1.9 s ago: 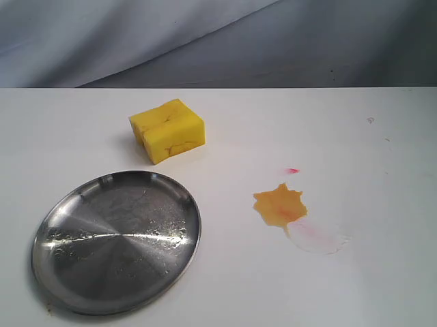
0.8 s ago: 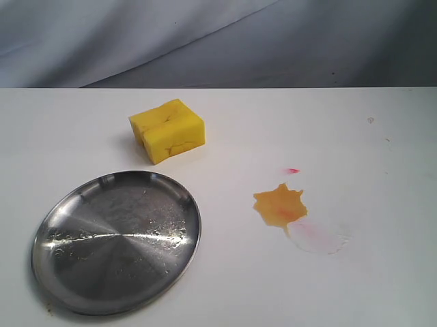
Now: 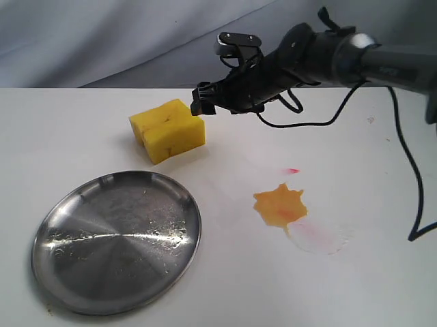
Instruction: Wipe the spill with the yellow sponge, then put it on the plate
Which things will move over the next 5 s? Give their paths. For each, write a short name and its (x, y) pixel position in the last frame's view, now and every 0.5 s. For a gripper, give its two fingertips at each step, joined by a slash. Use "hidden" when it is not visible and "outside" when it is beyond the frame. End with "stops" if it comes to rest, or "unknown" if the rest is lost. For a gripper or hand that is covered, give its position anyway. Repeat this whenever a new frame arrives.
yellow sponge: (167, 131) (167, 131) (163, 132) (169, 140) (234, 184) (268, 210) (265, 192) (281, 169) (310, 193) (295, 193) (289, 174)
robot's right gripper: (193, 109)/(229, 108) (179, 118)/(212, 120) (177, 128)/(189, 127) (181, 133)/(183, 133) (252, 153)/(254, 152) (296, 213)/(298, 212) (286, 193)/(287, 192) (303, 163)/(305, 162) (341, 190)/(343, 190) (300, 213)/(301, 213) (314, 158)/(316, 158)

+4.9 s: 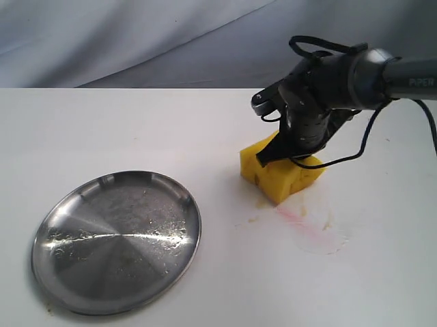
yellow sponge: (282, 167) (317, 201) (312, 236) (314, 230) (316, 224) (301, 235) (284, 203) (292, 192) (304, 214) (220, 192) (132, 181)
robot's right gripper: (300, 156)/(302, 155) (335, 191)/(337, 190) (331, 230)/(332, 229) (281, 181)/(282, 180) (330, 183)/(332, 182) (316, 231)/(317, 230) (276, 196)/(277, 195) (316, 176)/(318, 176) (335, 217)/(336, 217) (244, 170)/(245, 169) (153, 167)/(155, 167)

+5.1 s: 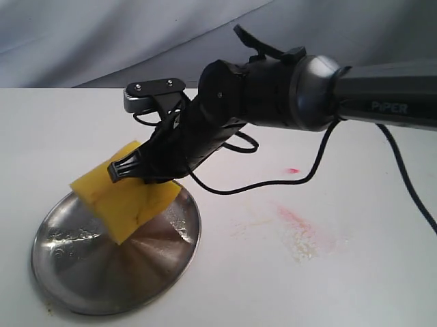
yellow sponge: (126, 191) (128, 221) stops
robot's right gripper: (145, 177)/(147, 177) (115, 199)/(155, 187) (172, 149)/(172, 149) (258, 195)/(258, 195) (403, 183)/(403, 183) outside outside stops

